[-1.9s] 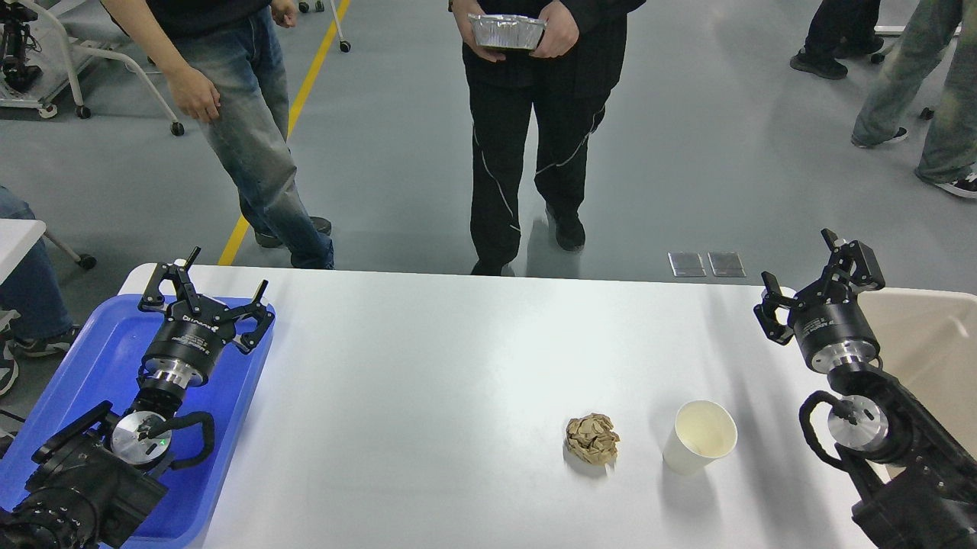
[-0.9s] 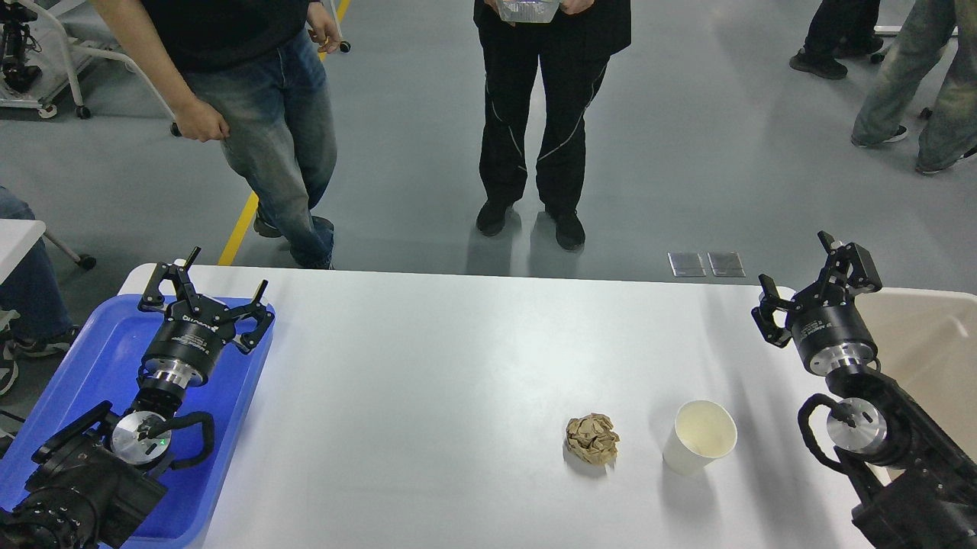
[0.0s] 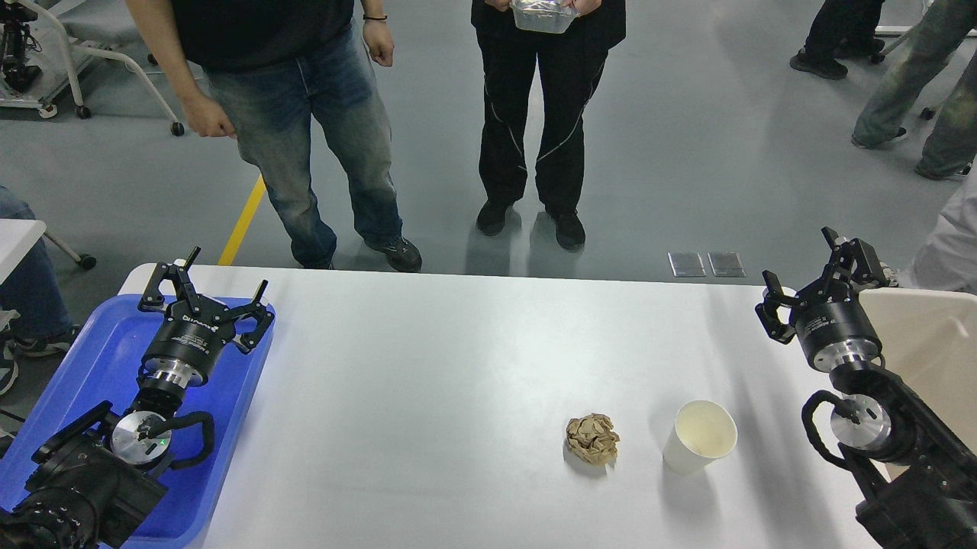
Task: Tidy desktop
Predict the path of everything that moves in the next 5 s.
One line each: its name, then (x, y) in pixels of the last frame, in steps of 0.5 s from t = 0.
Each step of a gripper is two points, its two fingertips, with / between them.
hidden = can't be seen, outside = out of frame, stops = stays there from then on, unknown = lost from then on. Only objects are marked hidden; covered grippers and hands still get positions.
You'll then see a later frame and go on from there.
robot's right gripper: (832, 217)/(775, 256) (842, 215)/(785, 255) (865, 188)/(823, 239) (775, 226)/(792, 269) (762, 259)/(804, 281) (753, 287)/(800, 297) (732, 350)/(780, 345) (692, 385)/(737, 374) (685, 407)/(729, 396) (677, 416)/(714, 408) (687, 416)/(687, 416)

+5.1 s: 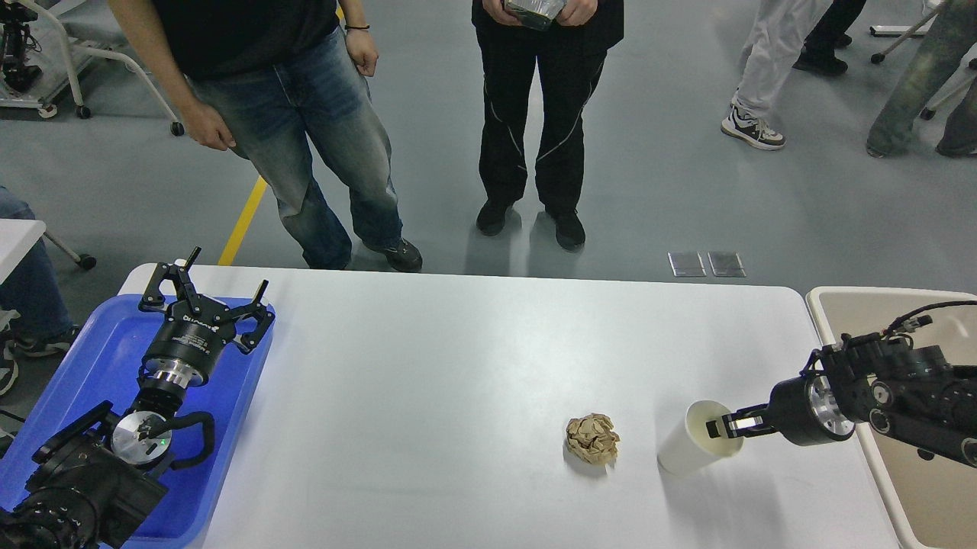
white paper cup: (701, 436) (695, 422) (712, 332) (737, 252) (768, 206) (877, 173) (975, 186) hidden hidden (971, 390) (952, 399)
robot's right gripper: (686, 416)/(686, 416) (680, 401)/(680, 401) (700, 316)/(700, 316) (733, 223)/(733, 223) (765, 182)/(765, 182) (890, 146)/(890, 146) outside outside outside outside (966, 358)/outside

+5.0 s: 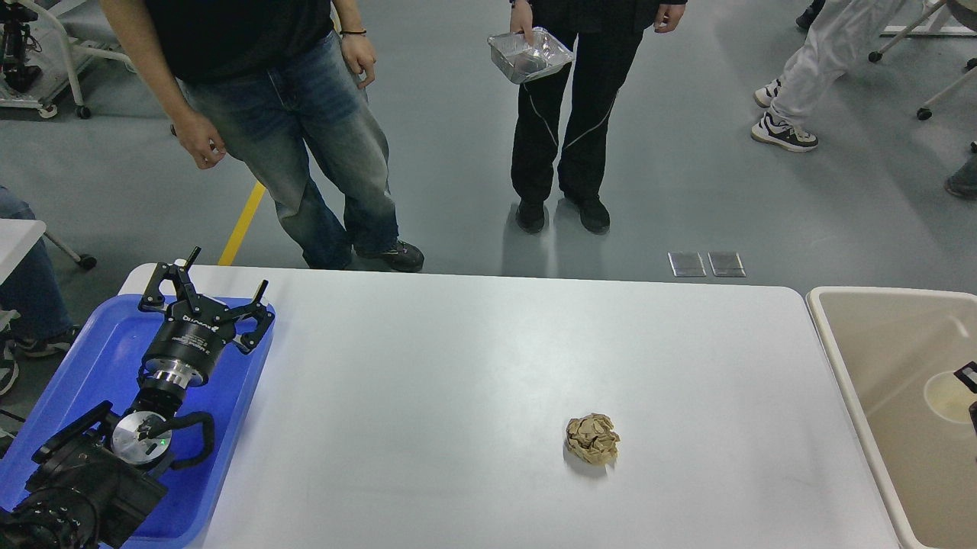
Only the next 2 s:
robot's right gripper: (967, 357)/outside (965, 322)/outside (962, 230)/(967, 291) (966, 112)/(930, 175) (940, 130)/(884, 184)

